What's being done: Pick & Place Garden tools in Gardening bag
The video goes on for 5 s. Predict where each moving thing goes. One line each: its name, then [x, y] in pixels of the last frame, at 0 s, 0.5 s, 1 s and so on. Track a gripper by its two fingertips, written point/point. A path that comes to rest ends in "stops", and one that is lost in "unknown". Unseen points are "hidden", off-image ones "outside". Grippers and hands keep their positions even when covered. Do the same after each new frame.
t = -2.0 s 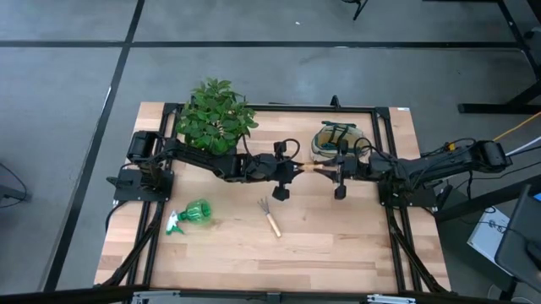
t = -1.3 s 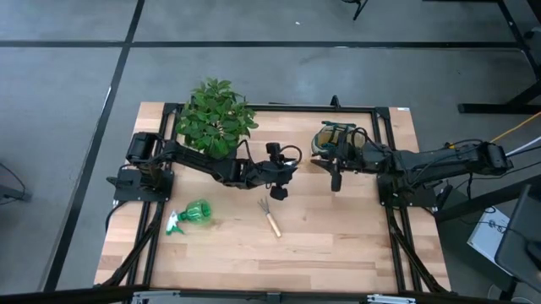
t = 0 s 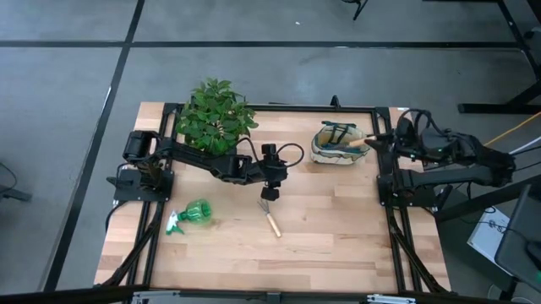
wooden-handled trowel: [347, 145] [356, 138] [362, 135] [362, 144] [358, 151] [349, 148] [348, 142] stops
robot's right gripper: [365, 140]/[366, 137] [374, 132]/[376, 130] [378, 128]/[381, 126] [375, 142]/[377, 139] [371, 146]/[373, 144] [363, 142]/[365, 139] [365, 135]/[367, 132] [360, 140]/[365, 136] [355, 144]/[364, 137] [342, 166]/[345, 156] [332, 178]/[332, 167]

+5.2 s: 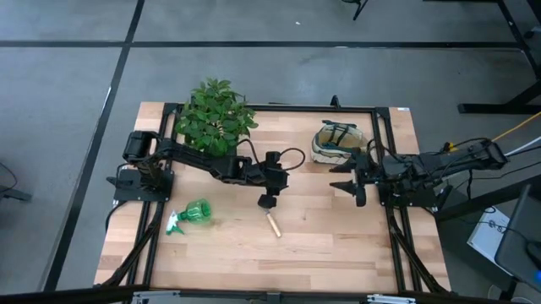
wooden-handled hand rake: [270, 218] [270, 218] [270, 218] [270, 218] [270, 218] hidden hidden hidden [295, 181] [298, 181] [299, 178]
robot's left gripper: [288, 175]/[287, 185] [289, 188]/[287, 198] [273, 210]/[269, 219] [271, 214]/[266, 220] [274, 219]/[268, 224] [277, 220]/[272, 224] [286, 206]/[284, 209] [295, 180]/[294, 184] [302, 175]/[302, 179] [307, 181]/[307, 185] [308, 175]/[308, 179]
robot's right gripper: [330, 184]/[329, 171] [323, 199]/[321, 185] [330, 221]/[323, 206] [333, 226]/[324, 212] [333, 226]/[324, 212] [332, 227]/[324, 212] [320, 218]/[316, 203] [316, 206]/[315, 191] [315, 192]/[317, 178] [313, 187]/[315, 173] [311, 182]/[313, 171]

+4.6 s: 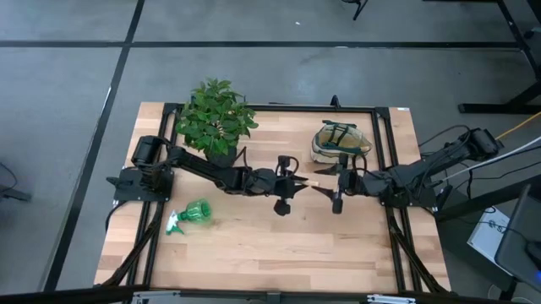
wooden-handled hand rake: [298, 182] [299, 177] [299, 177] [298, 175] [303, 177] [308, 179] [319, 178] [335, 163] [344, 155] [349, 157] [354, 161]
robot's left gripper: [308, 180]/[308, 185] [308, 174]/[308, 179] [308, 174]/[308, 179] [307, 171]/[307, 176] [305, 172]/[306, 180] [298, 171]/[298, 181] stops
robot's right gripper: [312, 187]/[314, 172] [311, 181]/[313, 171] [311, 179]/[313, 172] [310, 174]/[311, 170] [312, 177]/[312, 173] [323, 179]/[323, 175] [332, 175]/[332, 171] [348, 161]/[348, 157] [357, 148]/[358, 145] [362, 151]/[363, 148] [367, 155]/[367, 152]

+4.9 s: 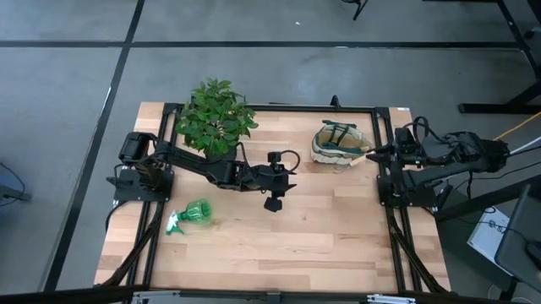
wooden-handled hand rake: [354, 163] [355, 152] [355, 141] [352, 141] [347, 144] stops
robot's left gripper: [296, 174]/[296, 184] [296, 174]/[296, 184] [296, 174]/[296, 183] [296, 174]/[296, 183] [296, 174]/[296, 183] [296, 174]/[296, 184] [296, 174]/[296, 183] [296, 174]/[296, 183] [295, 172]/[296, 181] [292, 180]/[292, 189] [259, 202]/[259, 211]
robot's right gripper: [367, 156]/[367, 153] [369, 142]/[371, 139] [370, 135]/[373, 133] [367, 137]/[370, 135] [360, 140]/[363, 139] [356, 143]/[359, 140] [354, 142]/[359, 139] [350, 146]/[359, 140] [339, 177]/[340, 165] [345, 197]/[341, 183] [345, 197]/[341, 183]

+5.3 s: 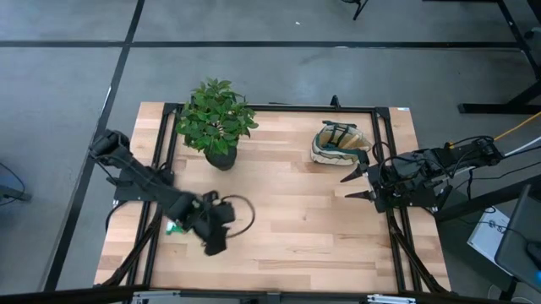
green spray bottle: [190, 215] [190, 215] [190, 215] [190, 215] [191, 214] [192, 213] [205, 214] [237, 209] [265, 194] [279, 190] [292, 194]
robot's left gripper: [227, 219]/[229, 228] [192, 229]/[192, 237] [177, 223]/[178, 230] [175, 222]/[176, 228] [176, 214]/[179, 224] [184, 209]/[187, 220] [198, 211]/[199, 219] [237, 204]/[237, 212] [269, 189]/[269, 198] [280, 179]/[280, 189] [301, 185]/[300, 196]

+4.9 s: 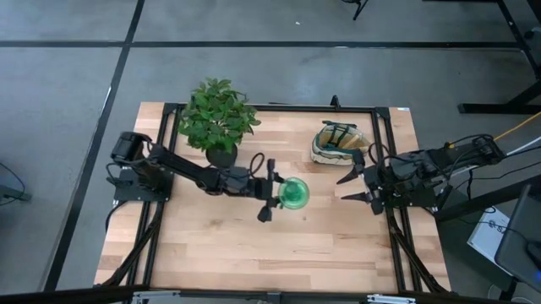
green spray bottle: [292, 193] [292, 196] [291, 195] [289, 197] [289, 197] [288, 198] [287, 198] [293, 196] [313, 192] [327, 176] [330, 163]
robot's left gripper: [298, 186]/[297, 196] [304, 189]/[303, 200] [304, 191]/[301, 201] [303, 194]/[299, 205] [302, 195]/[299, 205] [302, 194]/[298, 205] [301, 198]/[297, 209] [304, 189]/[299, 206] [301, 187]/[297, 203] [300, 184]/[297, 200] [296, 182]/[295, 198]
robot's right gripper: [341, 198]/[337, 184] [328, 199]/[325, 185] [307, 192]/[307, 178] [302, 189]/[301, 176] [304, 196]/[299, 183] [301, 208]/[293, 194] [298, 205]/[296, 202] [301, 203]/[300, 200] [323, 203]/[321, 200] [338, 189]/[336, 186] [341, 176]/[341, 173]

